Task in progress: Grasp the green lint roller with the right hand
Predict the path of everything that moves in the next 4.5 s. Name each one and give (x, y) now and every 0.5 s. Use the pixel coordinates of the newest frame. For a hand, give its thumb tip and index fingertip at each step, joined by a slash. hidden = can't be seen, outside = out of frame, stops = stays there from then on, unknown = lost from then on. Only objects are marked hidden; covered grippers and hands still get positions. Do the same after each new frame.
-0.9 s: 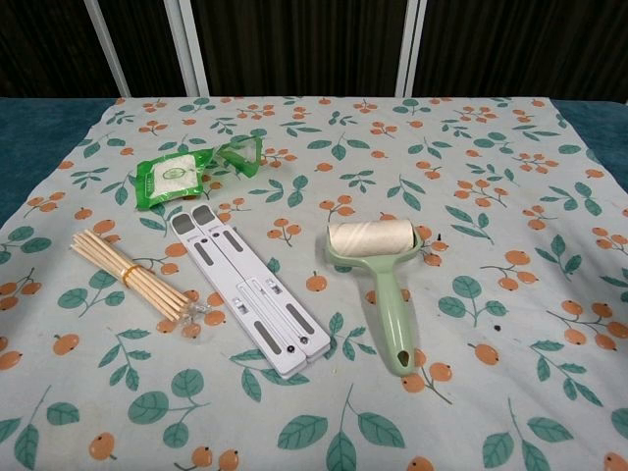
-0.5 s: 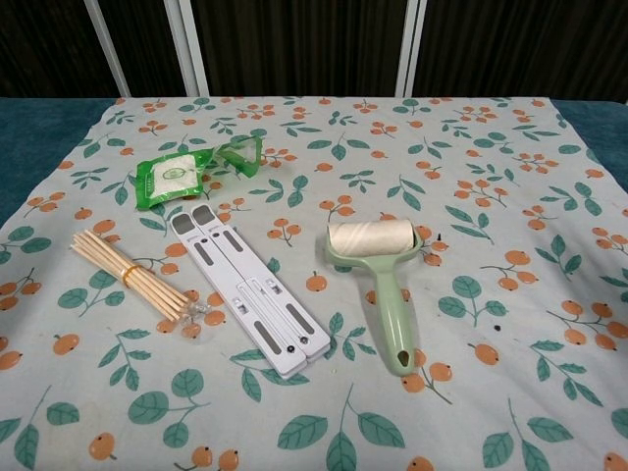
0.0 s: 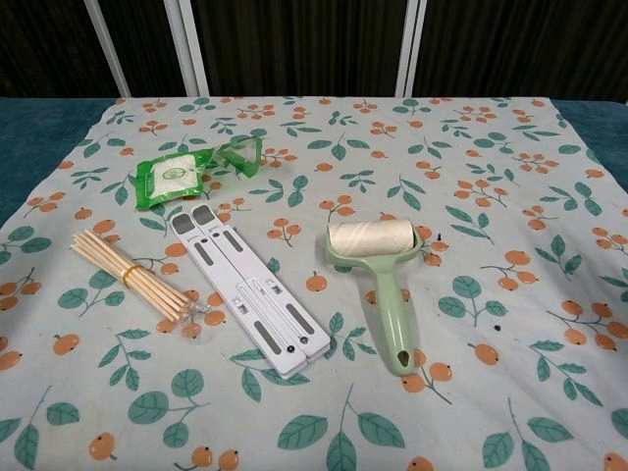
green lint roller: (381, 278) (381, 278) (381, 278) (381, 278) (381, 278) (381, 277) (388, 268) (403, 229) (428, 142) (452, 47)
right robot hand: outside (626, 304)/(582, 172) (511, 300)/(465, 171) (414, 284)/(369, 164) (361, 267)/(323, 162) (358, 284)/(323, 191) (364, 278)/(333, 202) (377, 233)/(351, 176) (394, 132)/(381, 97) (409, 22)/(408, 0)

